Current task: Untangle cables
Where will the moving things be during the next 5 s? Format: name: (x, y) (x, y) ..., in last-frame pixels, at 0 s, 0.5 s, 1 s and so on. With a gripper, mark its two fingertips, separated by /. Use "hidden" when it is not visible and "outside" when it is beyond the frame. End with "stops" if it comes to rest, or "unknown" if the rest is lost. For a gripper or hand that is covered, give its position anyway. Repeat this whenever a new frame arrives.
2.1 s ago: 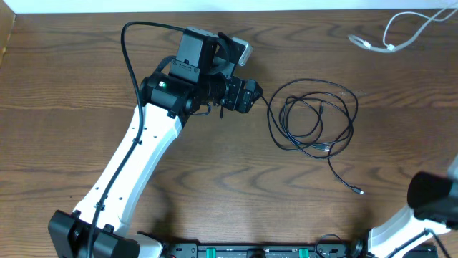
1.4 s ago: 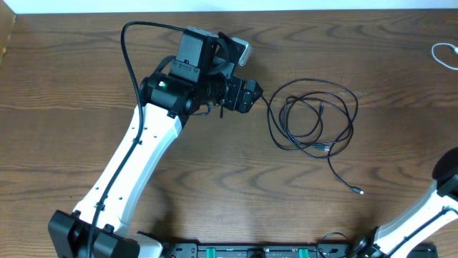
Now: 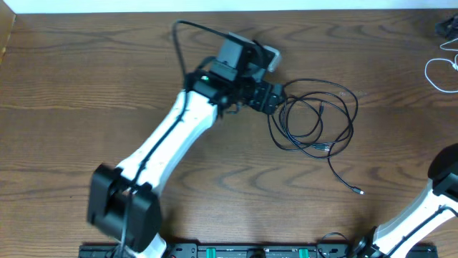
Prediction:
long black cable: (311, 120) (311, 120) (311, 120) (311, 120) (306, 114) (279, 87) (240, 96) (222, 82) (206, 77) (207, 76) (208, 73)
short black cable: (319, 130) (319, 130) (319, 130) (319, 130) (319, 129) (309, 123) (271, 129) (258, 114) (241, 105) stops
robot's left gripper: (263, 86)/(287, 97) (280, 103)/(294, 109) (281, 109)/(294, 115) (283, 108)/(291, 111) (279, 104)/(280, 104) (266, 28)/(267, 29) (237, 3)/(238, 4) outside outside outside outside
robot's right gripper: (436, 25)/outside (390, 34)/(414, 48) (383, 38)/(408, 51) (383, 38)/(409, 51) (383, 38)/(408, 50) (351, 39)/(378, 48) (314, 50)/(332, 50) (290, 69)/(305, 63) (251, 82)/(265, 69) (227, 101)/(237, 90) (227, 97)/(232, 94)

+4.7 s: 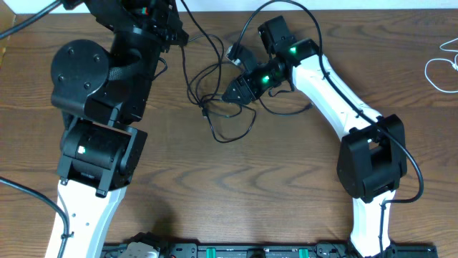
long black cable: (206, 76) (210, 70) (232, 46) (233, 48) (207, 90) (189, 115) (186, 118) (186, 118) (183, 113) (197, 70) (175, 87)
short black cable: (242, 104) (240, 102) (293, 66) (325, 62) (279, 100) (252, 114) (248, 115) (248, 116) (247, 115) (283, 72) (315, 75)
robot's left gripper: outside outside outside (65, 2)/(67, 1) outside outside outside outside outside (59, 2)/(61, 1) outside
robot's right gripper: (224, 98)/(234, 90) (236, 89)/(236, 89) (324, 33)/(324, 33) (383, 44)/(383, 44) (352, 50)/(370, 54) (302, 61)/(320, 57) (266, 116)/(276, 98) (245, 143)/(248, 129) (245, 127)/(245, 127) (320, 40)/(320, 40) (392, 37)/(392, 37)

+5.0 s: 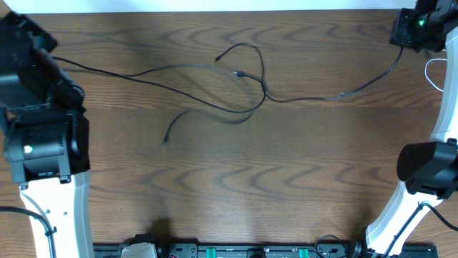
long black cable: (175, 87) (159, 123) (150, 129) (158, 131) (166, 133) (176, 134) (183, 134) (185, 134) stops
short black cable: (315, 75) (315, 90) (293, 72) (348, 93) (402, 115) (430, 118) (430, 119) (439, 119) (437, 115) (433, 110) (431, 114)
robot's left gripper: outside outside outside (9, 36)/(11, 35) (67, 53)/(69, 53) (124, 61)/(126, 60) (161, 62)/(162, 62) (166, 62)/(168, 62) (169, 64)/(170, 63) (173, 64)/(174, 64) (174, 59)/(176, 59)
robot's right gripper: (392, 37)/(392, 37) (364, 35)/(364, 35) outside outside outside outside outside outside outside outside outside

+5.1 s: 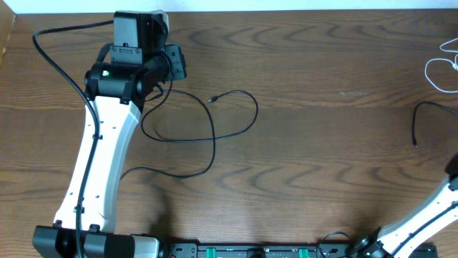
long black cable: (188, 133) (204, 125) (204, 120) (203, 114) (203, 111) (203, 111) (203, 111) (203, 111) (205, 106) (213, 87) (217, 89)
robot's left gripper: (178, 59)/(179, 59) (223, 67)/(226, 67) (208, 78)/(228, 78) (125, 91)/(148, 80) (75, 107)/(96, 89) (49, 128)/(65, 105) stops
robot's right gripper: outside (389, 21)/(416, 33) (352, 24)/(381, 30) (272, 52)/(299, 46) (217, 110)/(237, 89) (191, 173)/(197, 148) (195, 202)/(195, 179) (194, 192)/(194, 184) (197, 169)/(197, 169) (219, 107)/(219, 107) (255, 111)/(255, 111)

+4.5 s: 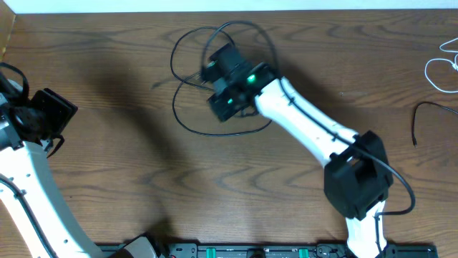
long black cable: (213, 87) (217, 89) (221, 91) stops
robot's left gripper: (52, 130)/(68, 107) (52, 130)/(68, 107) (56, 133)/(71, 110) (76, 124)/(91, 108) (149, 116)/(151, 115) (165, 123)/(166, 123) (165, 128)/(166, 127) (166, 144)/(167, 144) (171, 142)/(172, 141) (173, 137)/(174, 137) (186, 132)/(187, 132)
robot's right gripper: (219, 107)/(219, 107) (255, 111)/(255, 111) (241, 135)/(253, 126) (240, 104)/(258, 94) (262, 81)/(262, 81) (263, 87)/(263, 87) (267, 84)/(267, 84) (268, 86)/(268, 86) (263, 89)/(263, 89) stops

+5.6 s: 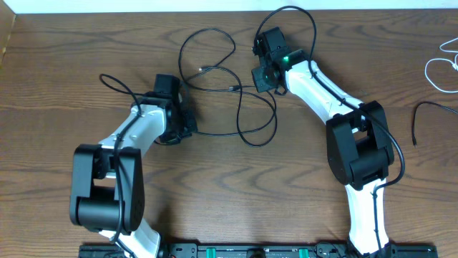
long black cable: (224, 92) (225, 92) (226, 95) (233, 106) (234, 108) (233, 108) (231, 108) (230, 108) (230, 108) (222, 113) (225, 118)
robot's left gripper: (188, 133)/(189, 132) (196, 133)/(197, 133) (204, 129)/(205, 129) (218, 125)/(219, 125) (216, 127)/(217, 127) (166, 101)/(167, 101) (164, 101)/(165, 101) stops
robot's right gripper: (264, 79)/(264, 79) (261, 80)/(261, 80) (248, 98)/(248, 98) (240, 117)/(242, 116) (238, 114)/(247, 112) (222, 118)/(237, 111) (228, 112)/(245, 104) (207, 125)/(229, 108) (208, 125)/(228, 109) (204, 132)/(219, 118) (215, 125)/(215, 125)

